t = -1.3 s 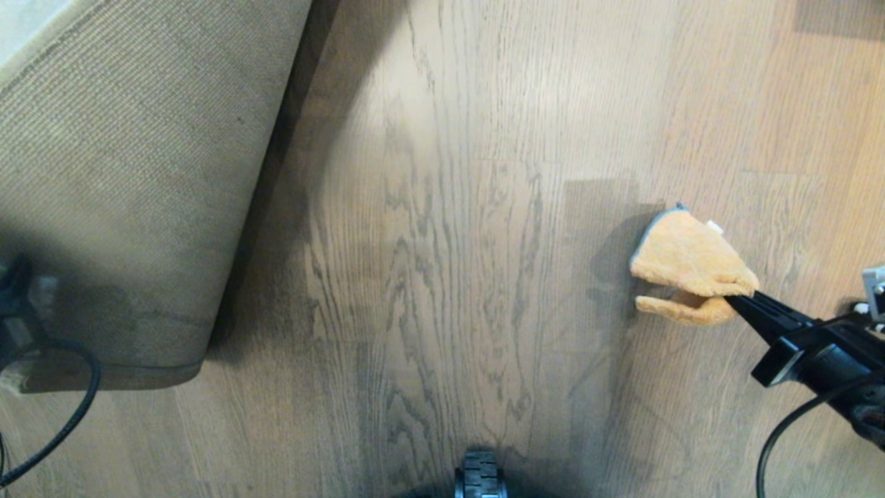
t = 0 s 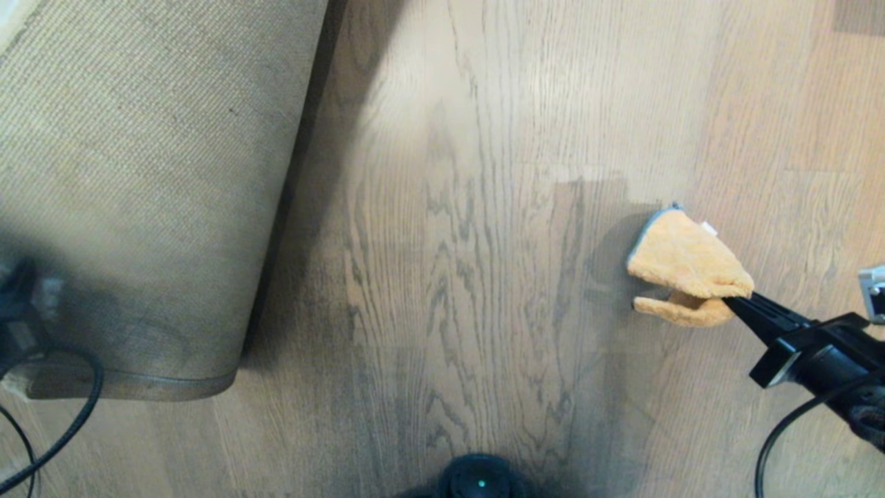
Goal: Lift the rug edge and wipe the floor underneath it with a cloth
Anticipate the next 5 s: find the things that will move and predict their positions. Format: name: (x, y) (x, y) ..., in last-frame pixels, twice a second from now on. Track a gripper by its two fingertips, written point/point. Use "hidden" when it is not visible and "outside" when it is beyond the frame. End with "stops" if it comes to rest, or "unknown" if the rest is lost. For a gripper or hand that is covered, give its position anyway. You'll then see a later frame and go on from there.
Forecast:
orange cloth: (686, 268) (633, 274) (579, 279) (526, 286) (471, 300) (417, 313) (399, 315) (421, 295) (461, 255) (480, 231) (454, 233)
robot's left gripper: outside/(27, 275) outside/(28, 278) outside/(31, 282) outside/(36, 289) outside/(40, 299) outside/(42, 302) outside/(47, 304) outside/(42, 301) outside/(46, 313) stops
robot's right gripper: (729, 288)/(733, 287) (729, 287)/(732, 286) (672, 280)/(675, 279) (530, 315)/(533, 313) (416, 349)/(419, 346) (390, 345)/(392, 343) (403, 336)/(406, 334) (446, 292)/(449, 291) (494, 249)/(497, 248) (541, 216)/(544, 216) (533, 210)/(536, 210)

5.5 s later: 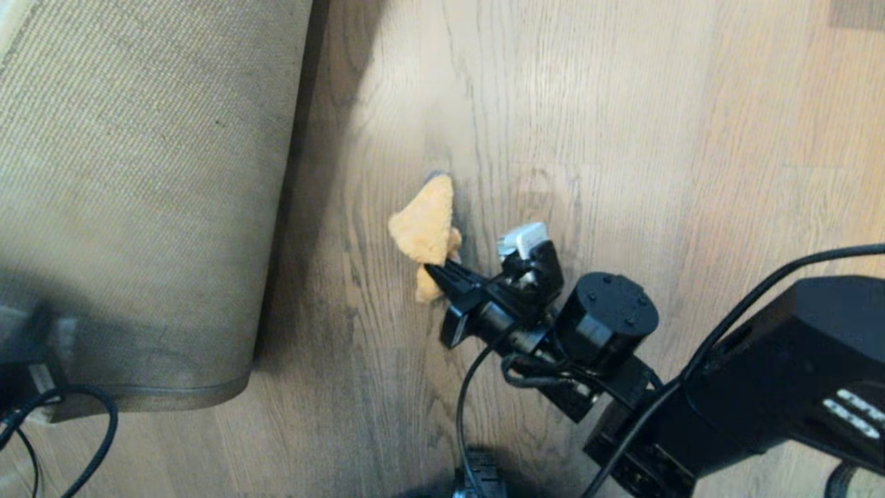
orange cloth: (427, 234) (364, 321) (362, 331) (391, 303) (435, 271) (493, 224) (531, 204) (478, 230) (365, 322) (331, 374) (368, 342)
robot's right gripper: (429, 258)/(432, 256) (334, 365)/(338, 362) (337, 377)/(340, 375) (404, 315)/(407, 313) (463, 260)/(466, 260) (536, 218)/(539, 217) (564, 203)/(566, 202) (505, 227)/(507, 226) (340, 365)/(344, 361) (301, 432)/(306, 428) (349, 376)/(353, 374)

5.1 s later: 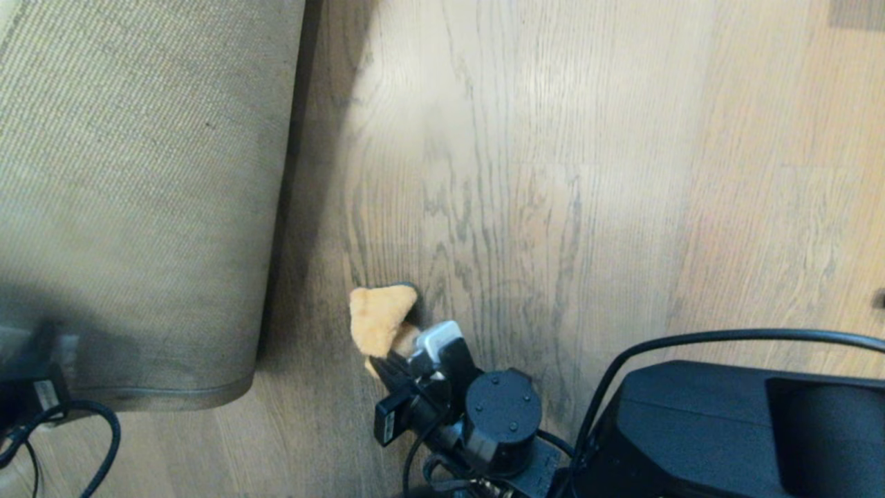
orange cloth: (382, 326) (419, 297) (474, 255) (515, 225) (533, 213) (567, 193) (632, 164) (710, 136) (764, 115) (823, 118) (866, 163)
robot's left gripper: outside/(46, 338) outside/(46, 338) outside/(50, 338) outside/(53, 339) outside/(53, 339) (1, 347)/(59, 342) (5, 348)/(62, 343) (6, 348)/(63, 343) (4, 348)/(61, 343) (5, 352)/(62, 346) (12, 352)/(68, 347)
robot's right gripper: (369, 354)/(372, 352) (437, 292)/(440, 291) (500, 237)/(502, 236) (538, 216)/(541, 216) (551, 210)/(553, 210) (589, 189)/(592, 189) (658, 162)/(661, 163) (744, 138)/(748, 139) (805, 115)/(809, 116) (879, 118)/(884, 118) outside

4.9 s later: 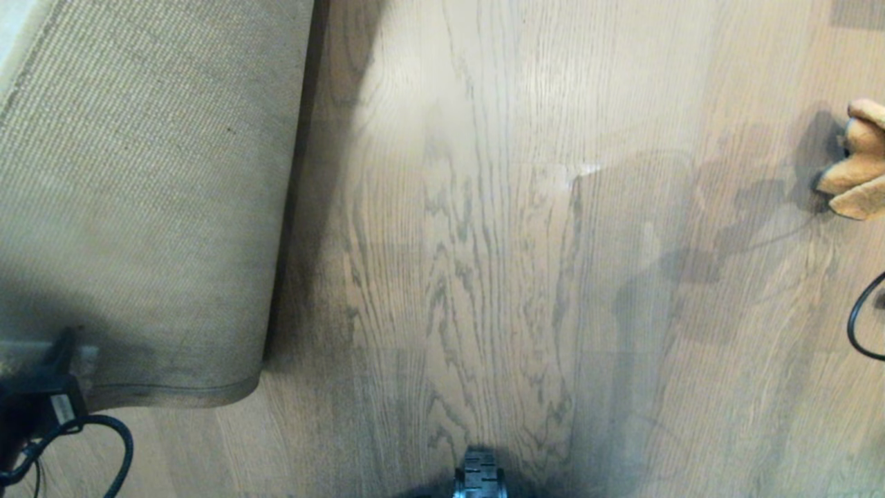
orange cloth: (867, 159) (856, 189) (845, 219) (842, 220) stops
robot's left gripper: (11, 352)/(68, 347) (12, 353)/(69, 348) (13, 354)/(69, 349) (12, 355)/(69, 350) (12, 355)/(68, 350) (13, 355)/(69, 350) (11, 354)/(68, 349) (5, 355)/(63, 350) (1, 364)/(58, 358) outside/(52, 360) outside/(51, 361)
robot's right gripper: outside outside outside (861, 230)/outside (846, 225)/outside (853, 233)/outside (873, 238)/outside outside outside outside outside

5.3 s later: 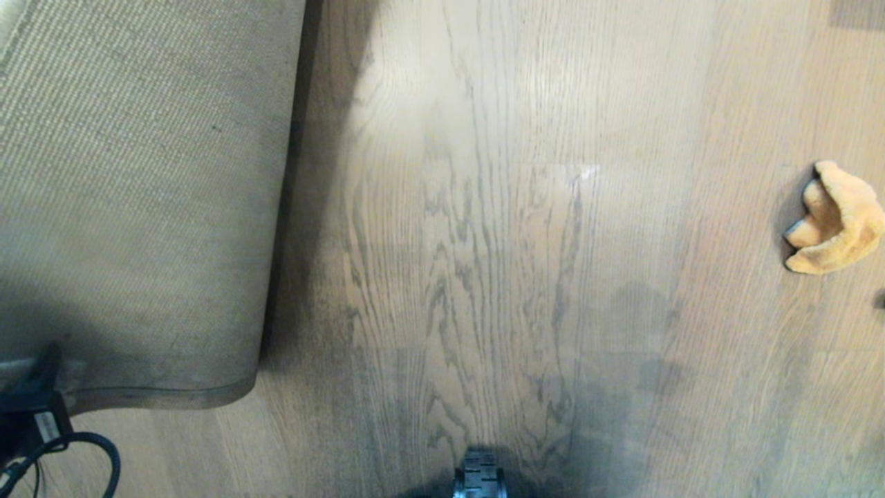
light grey rug: (141, 196) (141, 196) (141, 196) (141, 196) (141, 196) (142, 196) (143, 196) (144, 196) (149, 191) (217, 163) (231, 173)
robot's left gripper: outside/(52, 361) outside/(55, 362) (1, 367)/(59, 362) (1, 367)/(59, 362) (3, 367)/(61, 362) (4, 367)/(62, 362) (11, 366)/(68, 362) (22, 367)/(78, 364) (36, 366)/(92, 363) (20, 366)/(118, 359) (15, 366)/(131, 356)

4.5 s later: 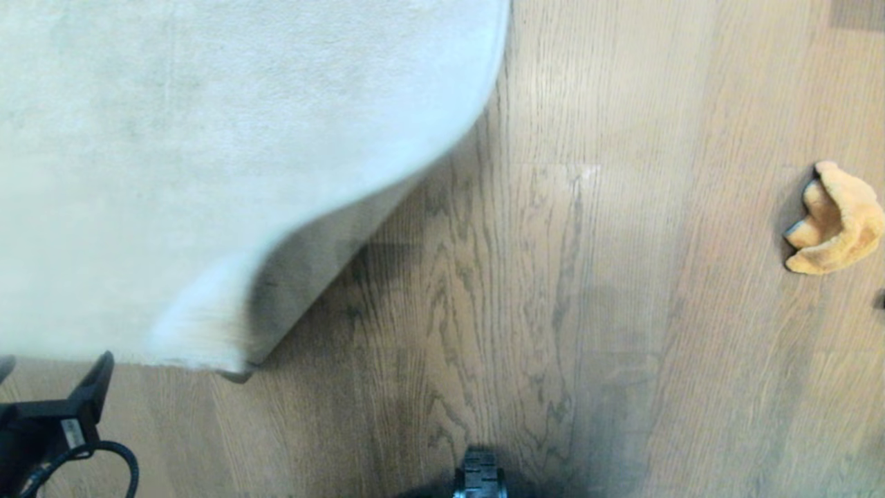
light grey rug: (216, 162) (230, 172) (245, 183) (250, 187) stops
robot's left gripper: (21, 367)/(116, 360) (15, 366)/(131, 356) (24, 363)/(133, 354) (85, 360)/(89, 360) (189, 415)/(191, 415) (291, 437)/(292, 438) (383, 409)/(385, 410) (415, 374)/(416, 375) (403, 346)/(404, 347) (438, 337)/(439, 338) (462, 350)/(463, 350)

